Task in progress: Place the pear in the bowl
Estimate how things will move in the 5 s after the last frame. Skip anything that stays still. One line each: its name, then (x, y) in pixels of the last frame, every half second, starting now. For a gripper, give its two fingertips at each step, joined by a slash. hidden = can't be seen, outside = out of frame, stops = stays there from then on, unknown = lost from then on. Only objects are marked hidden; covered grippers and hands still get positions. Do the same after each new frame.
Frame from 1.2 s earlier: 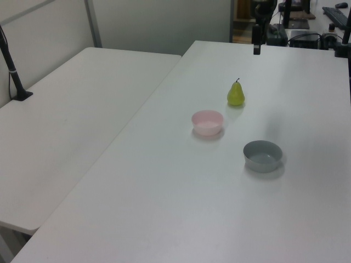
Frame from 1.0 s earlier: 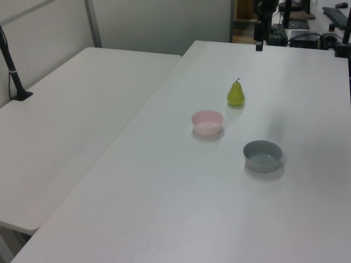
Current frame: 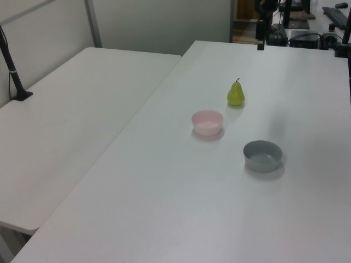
green pear: (236, 94) (236, 94) (236, 94) (236, 94) (235, 87) (234, 72) (226, 72) (211, 94) (206, 112) (204, 118) (204, 118)
gripper: (266, 40)/(261, 50) (259, 50)/(253, 61) (246, 75)/(241, 87) (240, 87)/(235, 100) (237, 89)/(234, 100) (239, 61)/(235, 71) (229, 67)/(225, 78) (214, 89)/(208, 101) (209, 109)/(204, 123) (208, 105)/(202, 121) (216, 72)/(208, 85)

